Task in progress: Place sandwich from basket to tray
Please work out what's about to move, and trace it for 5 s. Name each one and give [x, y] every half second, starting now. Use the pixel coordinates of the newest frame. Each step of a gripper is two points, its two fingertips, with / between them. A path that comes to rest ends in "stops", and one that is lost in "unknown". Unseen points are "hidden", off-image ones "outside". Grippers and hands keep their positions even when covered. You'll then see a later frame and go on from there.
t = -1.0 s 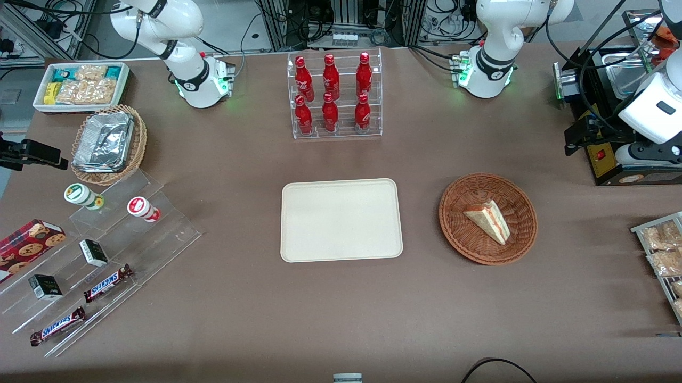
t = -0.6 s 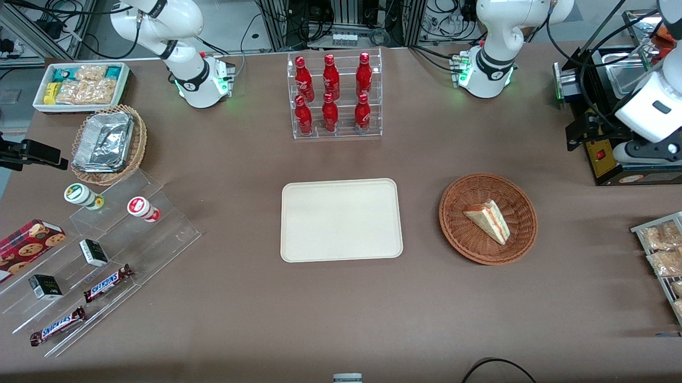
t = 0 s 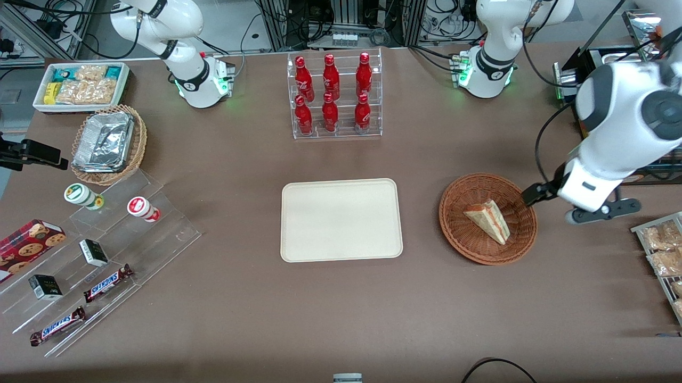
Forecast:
triangular sandwich: [489, 221] [489, 221] [489, 221] [489, 221] [491, 222] [423, 224] [357, 226] [338, 224] [334, 217] stops
gripper: [528, 204]/[564, 196] [494, 217]/[520, 200] [483, 220]/[504, 202] [477, 220]/[491, 207] [489, 214]/[496, 208] [413, 204]/[418, 202] [350, 210]/[355, 209] [335, 210]/[340, 210] [331, 205]/[337, 206] [321, 206]/[347, 206] [346, 207]/[381, 202]

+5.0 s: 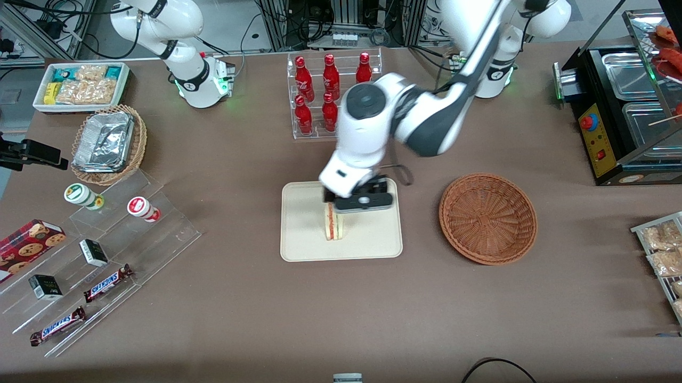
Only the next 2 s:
gripper: [339, 207]/[373, 203] [440, 201]/[479, 191] [515, 182]/[558, 175] [560, 159]/[606, 160] [584, 162]/[630, 162]

